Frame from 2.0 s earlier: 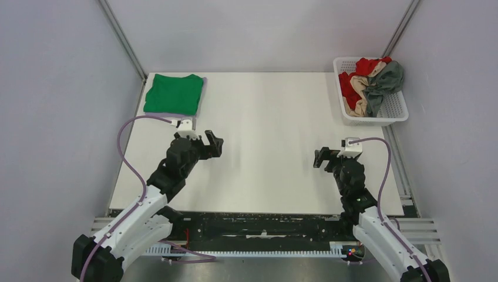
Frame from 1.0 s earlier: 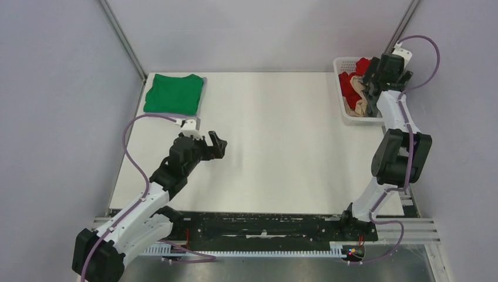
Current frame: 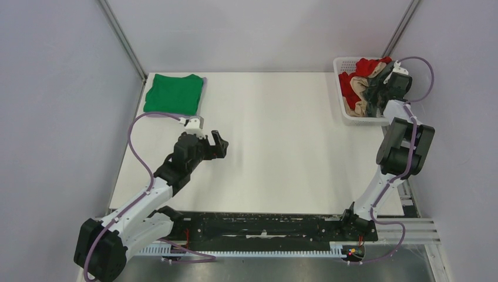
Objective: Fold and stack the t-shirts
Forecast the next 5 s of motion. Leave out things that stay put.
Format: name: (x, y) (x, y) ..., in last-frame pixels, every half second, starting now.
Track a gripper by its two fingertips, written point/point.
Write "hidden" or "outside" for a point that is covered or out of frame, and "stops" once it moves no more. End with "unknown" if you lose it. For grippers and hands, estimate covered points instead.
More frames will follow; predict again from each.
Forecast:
dark grey t-shirt: (383, 86) (393, 80) (431, 59) (292, 84) (260, 137) (265, 157) (265, 157) (264, 157) (261, 153) (257, 135) (265, 124)
robot's left gripper: (207, 143)/(227, 142) (207, 142)/(226, 141) (206, 142)/(226, 141) (193, 143)/(213, 138) (186, 173)/(202, 161) (201, 178)/(218, 168) (220, 152)/(236, 147) (228, 156)/(235, 155) (229, 144)/(229, 144) (199, 104)/(199, 104) (164, 103)/(164, 103)
robot's right gripper: (374, 98)/(375, 98) (433, 59)/(434, 59) outside (302, 20)/(302, 20) (304, 124)/(325, 124) (306, 135)/(329, 135) (296, 134)/(318, 133) (293, 128)/(313, 129) (298, 126)/(298, 126) (320, 95)/(321, 95) (358, 79)/(359, 79)

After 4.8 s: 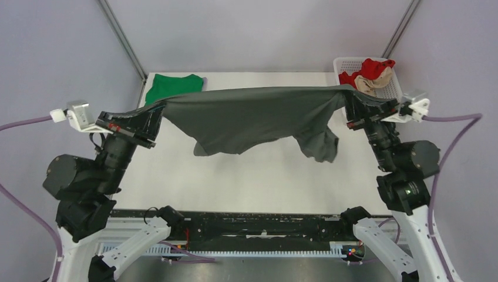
dark grey t-shirt: (261, 117) (273, 141) (281, 155) (280, 153) (280, 153) (279, 152) (279, 151) (279, 150) (280, 150) (287, 151) (289, 151)
robot's left gripper: (165, 99)/(165, 99) (192, 101)/(192, 101) (203, 137)/(223, 135) (219, 121)/(239, 119) (233, 136)/(251, 134) (230, 149)/(248, 146) (204, 150)/(224, 143) (210, 163)/(223, 157) (228, 154)/(228, 154) (268, 153)/(269, 153) (255, 155)/(276, 158)
robot's right gripper: (346, 84)/(347, 84) (338, 71)/(338, 71) (289, 109)/(308, 105) (303, 115)/(326, 115) (303, 159)/(323, 159) (300, 138)/(321, 139) (301, 139)/(323, 139) (301, 167)/(323, 164) (306, 167)/(328, 164) (309, 165)/(332, 162) (310, 165)/(333, 162)

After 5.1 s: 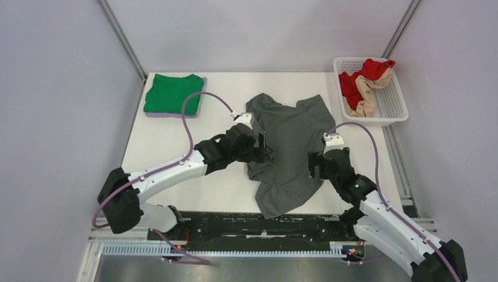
dark grey t-shirt: (289, 151) (289, 151) (289, 151) (288, 151) (281, 150) (273, 146) (273, 137) (273, 136) (273, 136) (272, 130) (271, 137)
robot's left gripper: (246, 152)/(267, 154) (246, 167)/(257, 169) (246, 165)/(251, 165) (238, 158)/(238, 158) (200, 146)/(200, 146) (192, 158)/(192, 158) (194, 166)/(194, 166) (197, 164)/(197, 164) (197, 164)/(197, 164) (199, 150)/(199, 150) (183, 93)/(183, 93)
robot's right gripper: (310, 165)/(333, 162) (308, 167)/(331, 163) (299, 178)/(319, 172) (295, 174)/(316, 170) (303, 174)/(325, 172) (305, 159)/(326, 159) (310, 134)/(332, 134) (301, 178)/(318, 176) (299, 179)/(305, 178) (314, 152)/(314, 152) (354, 88)/(355, 88)

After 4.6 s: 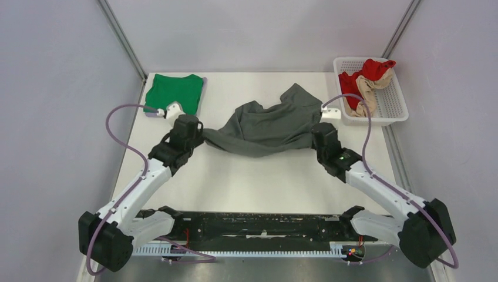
dark grey t-shirt: (272, 125) (270, 142) (269, 159) (261, 169) (262, 163) (262, 150) (262, 145) (262, 143) (264, 137) stops
robot's left gripper: (199, 133)/(199, 133) (170, 80)/(170, 80) (106, 100)/(106, 100) (170, 89)/(170, 89) (197, 111)/(197, 111) (196, 92)/(213, 86) (196, 96)/(215, 91) (200, 143)/(219, 136) (201, 141)/(218, 133) (186, 144)/(205, 133) (181, 179)/(194, 167)
robot's right gripper: (321, 134)/(321, 134) (370, 76)/(371, 76) (450, 73)/(451, 72) (363, 84)/(364, 84) (322, 102)/(322, 102) (302, 81)/(312, 80) (297, 101)/(319, 100) (288, 150)/(309, 148) (293, 136)/(314, 135) (304, 133)/(326, 134) (309, 147)/(330, 150)

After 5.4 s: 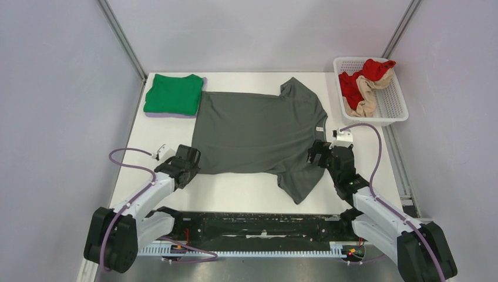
dark grey t-shirt: (264, 137) (264, 137) (264, 137) (264, 137) (264, 138) (265, 144) (266, 151) (265, 145) (264, 139) stops
robot's left gripper: (185, 179)/(194, 169) (188, 174)/(195, 167) (193, 166)/(193, 166) (192, 165)/(192, 165) (192, 167)/(192, 167) (189, 178)/(189, 178) (189, 183)/(189, 183) (192, 165)/(192, 165) (196, 149)/(196, 149) (194, 146)/(194, 146) (190, 142)/(200, 133)
robot's right gripper: (309, 149)/(331, 151) (312, 151)/(333, 154) (305, 155)/(327, 154) (287, 193)/(298, 182) (287, 189)/(293, 184) (296, 201)/(297, 201) (304, 204)/(305, 204) (303, 178)/(304, 177) (308, 160)/(308, 160) (302, 146)/(302, 145) (305, 143)/(301, 131)

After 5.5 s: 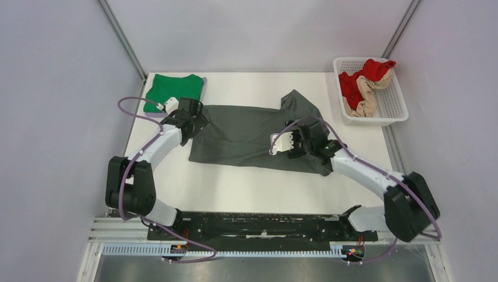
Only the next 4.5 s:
dark grey t-shirt: (264, 136) (264, 136) (264, 136) (264, 136) (262, 135) (261, 135) (262, 135) (262, 142) (261, 150) (258, 160)
robot's left gripper: (187, 138)/(202, 124) (198, 145)/(215, 133) (199, 148)/(215, 137) (197, 150)/(214, 139) (196, 150)/(213, 140) (195, 150)/(212, 139) (196, 147)/(213, 136) (196, 152)/(212, 141) (197, 171)/(214, 160) (191, 187)/(208, 174)
robot's right gripper: (302, 140)/(301, 119) (304, 135)/(327, 131) (299, 137)/(316, 141) (300, 138)/(308, 141) (299, 128)/(300, 128) (291, 128)/(313, 128) (290, 156)/(309, 155) (291, 153)/(311, 151) (293, 174)/(313, 171) (296, 185)/(316, 183)

